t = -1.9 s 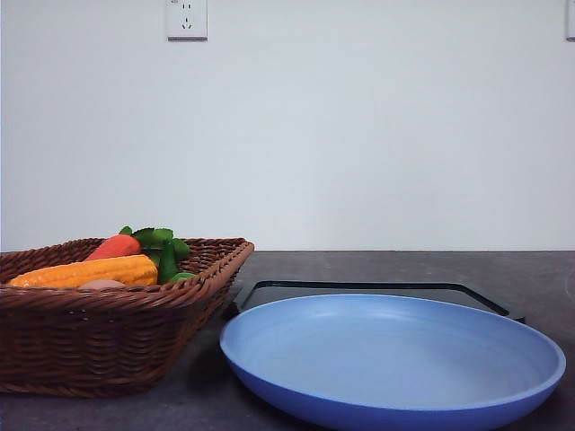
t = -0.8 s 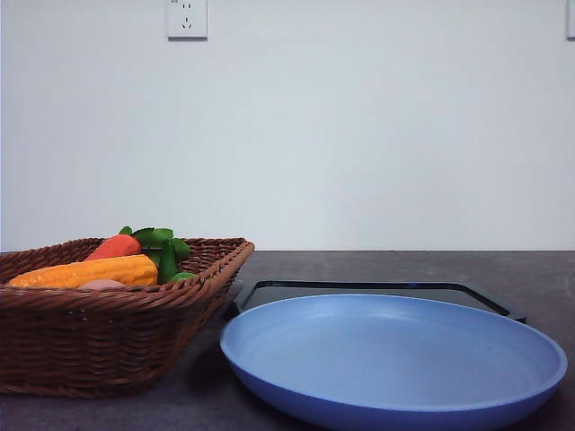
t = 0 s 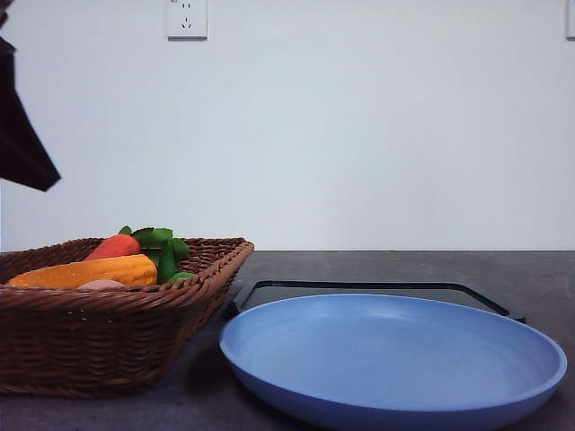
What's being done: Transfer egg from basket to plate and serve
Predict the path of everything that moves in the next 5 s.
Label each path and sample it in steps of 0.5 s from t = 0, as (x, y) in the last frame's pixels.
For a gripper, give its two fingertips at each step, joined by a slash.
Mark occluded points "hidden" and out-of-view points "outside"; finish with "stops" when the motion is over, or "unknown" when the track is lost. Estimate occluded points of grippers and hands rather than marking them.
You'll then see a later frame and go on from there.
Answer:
brown egg: (102, 309) (102, 309) (102, 309) (102, 309) (102, 309) (102, 309) (135, 230) (273, 102) (397, 190) (421, 231) (429, 245)
blue plate: (393, 362) (398, 358) (404, 354) (427, 303) (453, 272) (457, 274) (457, 274) (449, 268) (447, 275) (444, 274) (427, 276)
left gripper: (54, 184)/(0, 224) (75, 176)/(23, 218) (96, 168)/(46, 213) (123, 199)/(59, 235) (153, 274)/(76, 290) (144, 307)/(76, 311) (173, 235)/(109, 235) (307, 93)/(259, 128) (443, 189)/(378, 205) (474, 239)/(399, 244) outside
right gripper: outside outside (516, 334)/(535, 368) (539, 287)/(556, 322) (565, 254)/(573, 290) (568, 254)/(573, 291) (569, 254)/(573, 291) (565, 253)/(573, 290) (571, 257)/(573, 293) (571, 257)/(573, 294) (541, 262)/(547, 290)

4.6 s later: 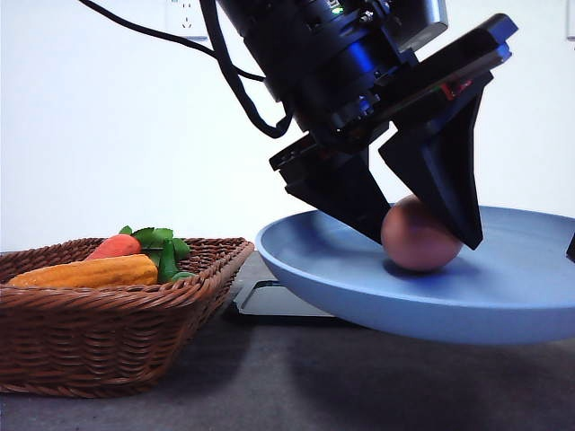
brown egg: (421, 233) (430, 248) (439, 262) (438, 274) (389, 277) (326, 277) stops
blue plate: (443, 273) (423, 276) (404, 280) (389, 283) stops
left gripper: (476, 243)/(400, 247) outside outside outside outside outside (67, 48)/(0, 58) (27, 78)/(0, 103) outside outside outside
right gripper: (571, 257)/(573, 294) (534, 263)/(539, 289) (497, 270)/(504, 285) (466, 275)/(477, 283) (462, 263)/(490, 277) (487, 192)/(520, 207) (507, 79)/(573, 90) outside (554, 135)/(573, 171) (554, 128)/(573, 166) (555, 128)/(573, 166)

